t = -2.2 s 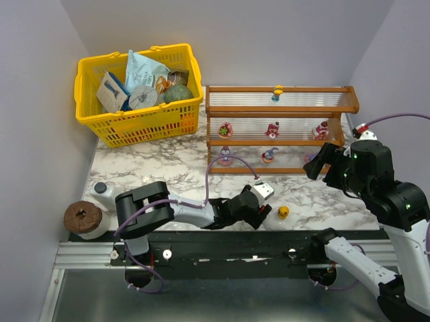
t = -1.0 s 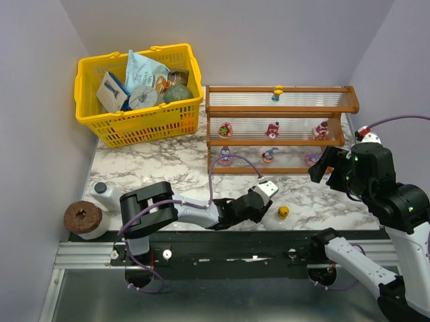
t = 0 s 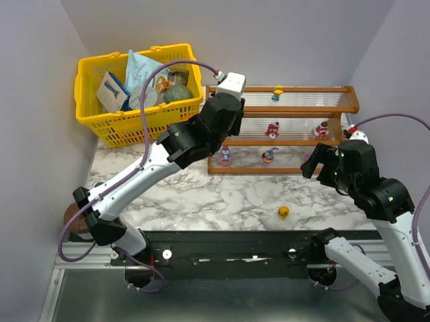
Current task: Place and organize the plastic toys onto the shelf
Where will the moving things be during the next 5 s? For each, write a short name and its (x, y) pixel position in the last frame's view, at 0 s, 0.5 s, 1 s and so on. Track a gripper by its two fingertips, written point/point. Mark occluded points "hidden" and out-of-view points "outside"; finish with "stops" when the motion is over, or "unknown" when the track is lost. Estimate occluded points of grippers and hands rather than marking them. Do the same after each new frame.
robot's left gripper: (226, 114)/(237, 116) (222, 95)/(233, 97) (221, 91)/(231, 93) (222, 92)/(232, 94) (223, 92)/(232, 94) (220, 92)/(233, 95) (217, 88)/(235, 92) (187, 81)/(215, 84) (155, 124)/(183, 123) (155, 133)/(182, 132) (155, 134)/(182, 133)
robot's right gripper: (303, 166)/(326, 173) (300, 169)/(323, 175) (300, 173)/(323, 179) (300, 173)/(323, 179) (299, 173)/(322, 178) (298, 172)/(321, 178) (297, 172)/(321, 178) (290, 192)/(311, 200) (281, 206)/(296, 214) (278, 206)/(293, 215) (278, 207)/(286, 211)

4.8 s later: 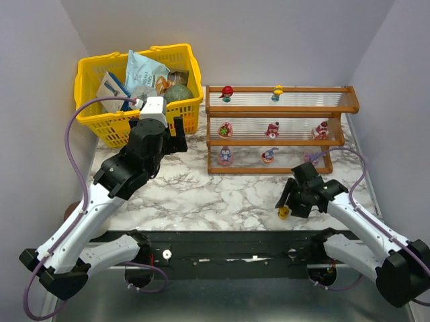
yellow-haired figurine with dark dress: (284, 213) (280, 211) (271, 201) (256, 206) (253, 206) (253, 206) hidden hidden hidden hidden hidden
robot's right gripper: (277, 206)/(291, 213) (275, 206)/(284, 209) (265, 199)/(273, 198) (249, 207)/(256, 204) (244, 206)/(256, 201) (237, 199)/(255, 192) (244, 198)/(259, 199) (249, 205)/(264, 207) (246, 203)/(256, 204) (250, 203)/(258, 204) (276, 160)/(284, 163)

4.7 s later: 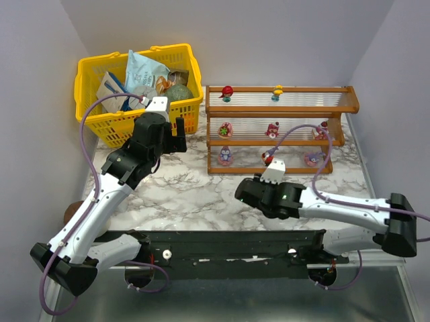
robot's right gripper: (252, 192)/(260, 194) (298, 133)/(307, 137) (318, 105)/(328, 108) (321, 92)/(330, 95) (322, 94)/(330, 96) (324, 94)/(332, 97) (324, 92)/(332, 95) (322, 91)/(334, 96) (319, 89)/(337, 96) (328, 87)/(350, 95) (317, 136)/(341, 143)

